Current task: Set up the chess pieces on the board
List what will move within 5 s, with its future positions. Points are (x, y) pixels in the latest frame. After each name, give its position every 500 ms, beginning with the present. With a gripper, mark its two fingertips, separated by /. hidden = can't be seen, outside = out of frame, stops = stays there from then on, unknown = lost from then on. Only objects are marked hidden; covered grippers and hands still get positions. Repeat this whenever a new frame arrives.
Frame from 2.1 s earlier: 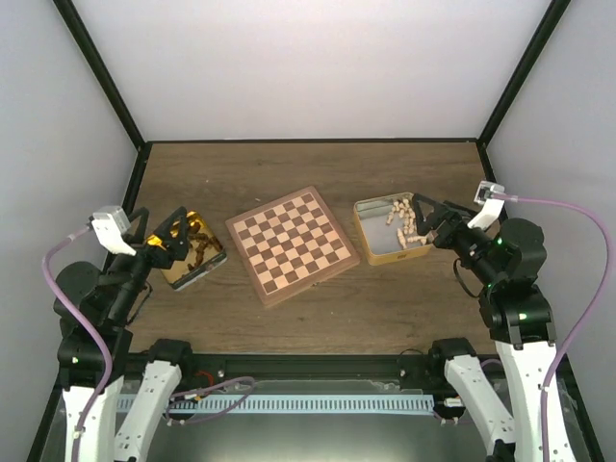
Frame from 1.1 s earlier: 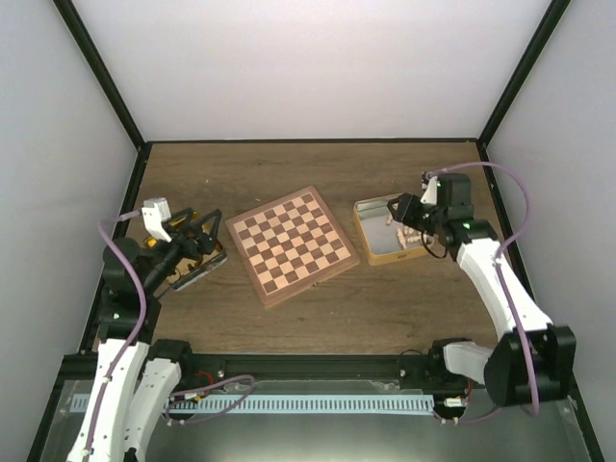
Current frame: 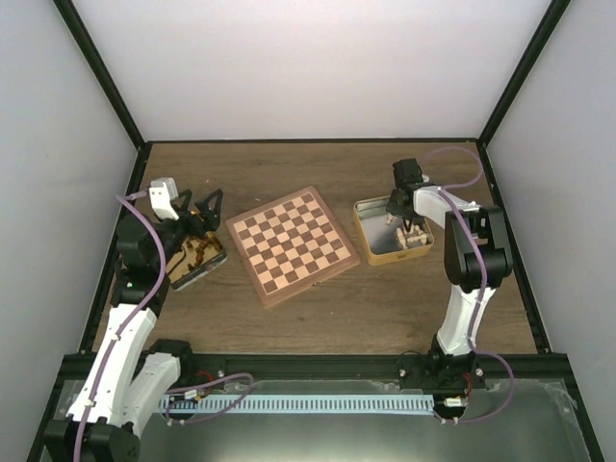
light wooden chess piece: (390, 218) hidden hidden hidden hidden hidden hidden hidden hidden hidden (346, 203)
robot's right gripper: (401, 209)/(408, 212) (402, 207)/(406, 208) (352, 214)/(356, 214) (338, 243)/(341, 243) (335, 243)/(339, 242) (333, 241)/(339, 240) (331, 218)/(344, 219) (385, 211)/(395, 215) (385, 222)/(393, 226) (386, 219)/(390, 220) (362, 207)/(365, 208)

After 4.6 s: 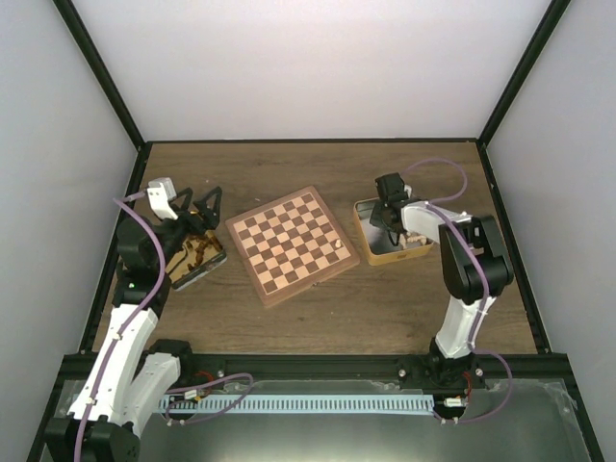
light wooden chess piece: hidden (346, 203) (315, 223) (295, 235) (295, 235) (295, 235) hidden hidden hidden hidden hidden
robot's left gripper: (191, 188)/(220, 189) (209, 192)/(233, 195) (265, 222)/(273, 216) (288, 235)/(291, 230) (291, 228)/(292, 226) (288, 226)/(289, 225) (338, 245)/(340, 247) (348, 249)/(351, 251) (344, 250)/(347, 252) (346, 247)/(349, 248) (344, 244)/(352, 248)
robot's right gripper: (385, 219)/(388, 220) (348, 214)/(350, 214) (305, 241)/(307, 239) (300, 244)/(301, 242) (299, 245)/(300, 243) (311, 235)/(313, 234) (391, 226)/(394, 227) stops

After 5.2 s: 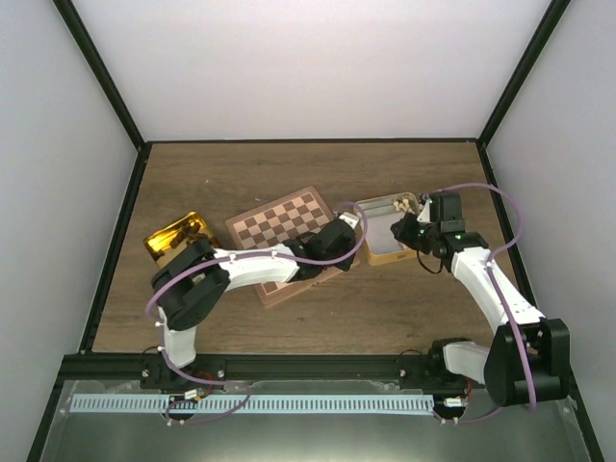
light wooden pawn: hidden (360, 219) (319, 223) (314, 221) (314, 219) (314, 212) (314, 205) (313, 202) (312, 203) (310, 202) (307, 200)
robot's left gripper: (343, 242)/(352, 246) (317, 211)/(335, 214) (304, 224)/(317, 216) (311, 219)/(315, 214) (313, 220)/(315, 217) (312, 207)/(313, 205) (310, 197)/(310, 195) (311, 197)/(311, 195) (310, 199)/(311, 196) (309, 200)/(310, 198) (303, 206)/(306, 199)
robot's right gripper: (393, 227)/(396, 229) (361, 224)/(363, 224) (321, 230)/(322, 229) (314, 228)/(315, 227) (312, 226)/(313, 224) (316, 224)/(320, 220) (318, 210)/(320, 212) (314, 208)/(314, 210) (313, 206)/(314, 208) (312, 202)/(312, 204) (310, 202)/(311, 203)

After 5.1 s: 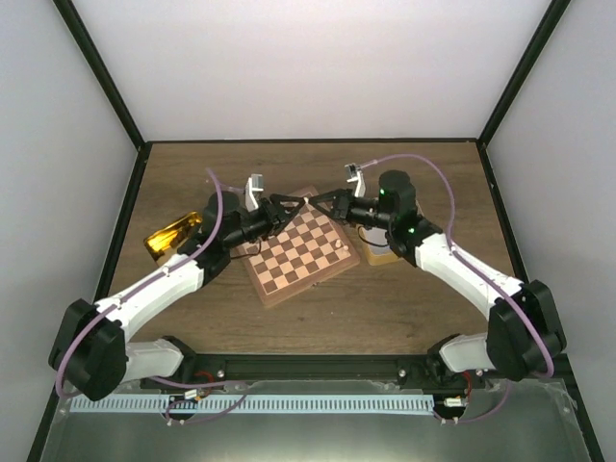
light wooden pawn: (306, 200) (318, 234) hidden hidden hidden hidden (326, 247) stops
robot's left gripper: (298, 209)/(304, 201) (232, 198)/(252, 191) (203, 192)/(227, 187) (202, 197)/(226, 193) (203, 197)/(227, 193) (204, 197)/(227, 192) (205, 198)/(229, 193) (217, 195)/(240, 192) (220, 196)/(244, 193) (221, 196)/(245, 193) (216, 195)/(240, 191)
robot's right gripper: (310, 202)/(311, 203) (321, 237)/(325, 237) (325, 249)/(328, 248) (325, 249)/(332, 248) (322, 247)/(326, 246) (322, 245)/(329, 244) (326, 217)/(337, 216) (402, 223)/(413, 227) (409, 227)/(415, 229) (411, 224)/(414, 225) (369, 213)/(373, 214)

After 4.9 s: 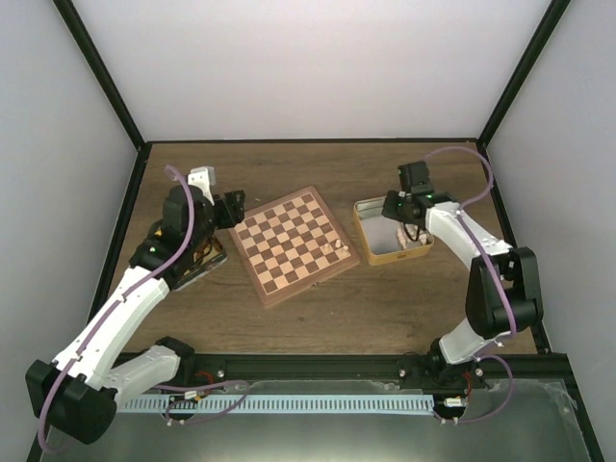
robot's right gripper: (390, 208)/(394, 209) (312, 233)/(316, 233) (305, 238)/(308, 238) (310, 250)/(314, 249) (314, 250)/(317, 249) (312, 244)/(321, 242) (333, 224)/(344, 223) (334, 231)/(339, 231) (333, 234)/(336, 234) (333, 238)/(341, 237) (330, 231)/(341, 229)

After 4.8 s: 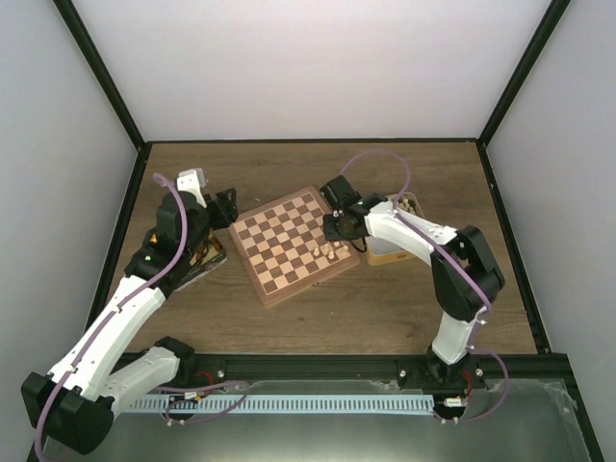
light wooden pawn: (331, 254) hidden hidden hidden hidden hidden hidden hidden (307, 257) stops
robot's left gripper: (210, 195)/(234, 190) (207, 194)/(230, 188) (207, 194)/(231, 189) (208, 194)/(232, 189) (208, 195)/(232, 189) (207, 194)/(231, 189) (209, 194)/(232, 189) (209, 194)/(233, 189) (203, 192)/(228, 188) (196, 187)/(224, 185) (200, 187)/(227, 186)
robot's right gripper: (331, 232)/(341, 231) (327, 252)/(339, 250) (329, 257)/(338, 256) (330, 255)/(333, 255) (324, 260)/(327, 259) (307, 261)/(310, 260) (307, 260)/(311, 259) (303, 260)/(311, 258) (308, 232)/(321, 229) (390, 217)/(404, 220) (400, 222)/(412, 224)

